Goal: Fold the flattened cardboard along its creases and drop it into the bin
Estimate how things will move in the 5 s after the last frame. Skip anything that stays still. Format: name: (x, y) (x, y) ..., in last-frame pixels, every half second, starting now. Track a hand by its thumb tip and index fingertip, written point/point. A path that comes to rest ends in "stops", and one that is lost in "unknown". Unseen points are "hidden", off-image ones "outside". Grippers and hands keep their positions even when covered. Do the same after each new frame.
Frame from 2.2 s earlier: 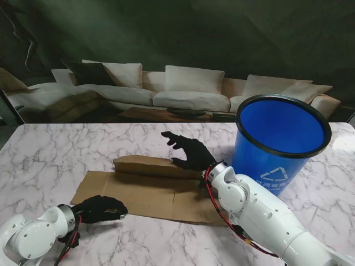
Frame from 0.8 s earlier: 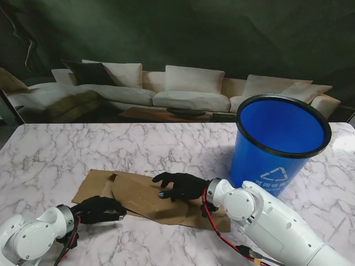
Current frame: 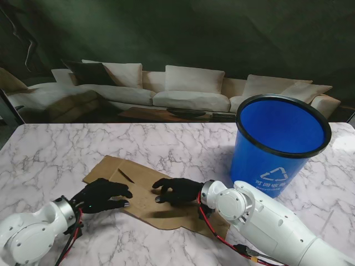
brown flattened cardboard box: (155, 197) (154, 196) (156, 195) (156, 195) (158, 194) (158, 194) (160, 197) (163, 202) (166, 206) (166, 207) (170, 205)
left hand: (128, 204)/(131, 196) (140, 212)/(144, 207) stops
right hand: (156, 199)/(153, 187) (156, 199)/(154, 186) (161, 193)/(158, 180) (159, 167)/(159, 157) (153, 165)/(156, 156) (152, 169)/(156, 160) (153, 166)/(157, 161) (152, 168)/(159, 163) (149, 173)/(160, 167) (159, 189)/(161, 171) (161, 185)/(163, 169)

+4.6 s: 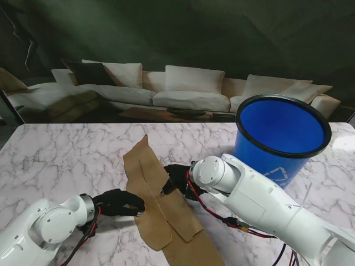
brown flattened cardboard box: (166, 207) (171, 205) (166, 176) (161, 123) (175, 59) (219, 28) (273, 30) (291, 44) (297, 58) (291, 71) (286, 81)
left hand: (141, 214)/(144, 209) (139, 214)/(142, 208) (139, 192)/(143, 184) (141, 169)/(145, 162) (146, 169)/(148, 162) (146, 171)/(149, 164) (148, 172)/(150, 165) stops
right hand: (161, 192)/(161, 171) (161, 184)/(164, 168) (162, 156)/(166, 142) (164, 111)/(173, 98) (185, 53)/(200, 42) (235, 15)/(254, 5) (290, 16)/(309, 8) (305, 38)/(323, 29) (306, 60)/(322, 50) (300, 77)/(316, 66) (297, 88)/(314, 74)

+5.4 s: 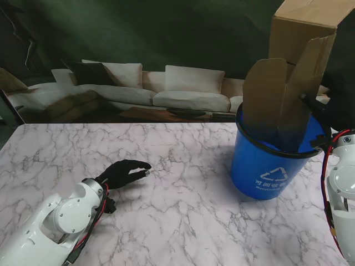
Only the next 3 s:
brown flattened cardboard box: (286, 89) (293, 129) stops
left hand: (149, 173)/(151, 167) (149, 173)/(151, 167) (148, 171)/(150, 165) (148, 170)/(149, 162) (147, 168)/(148, 157) stops
right hand: (302, 96)/(319, 72) (296, 89)/(314, 56) (262, 75)/(267, 36) (190, 99)/(181, 64) (158, 148)/(153, 129) (185, 165)/(184, 151) (192, 162)/(190, 149)

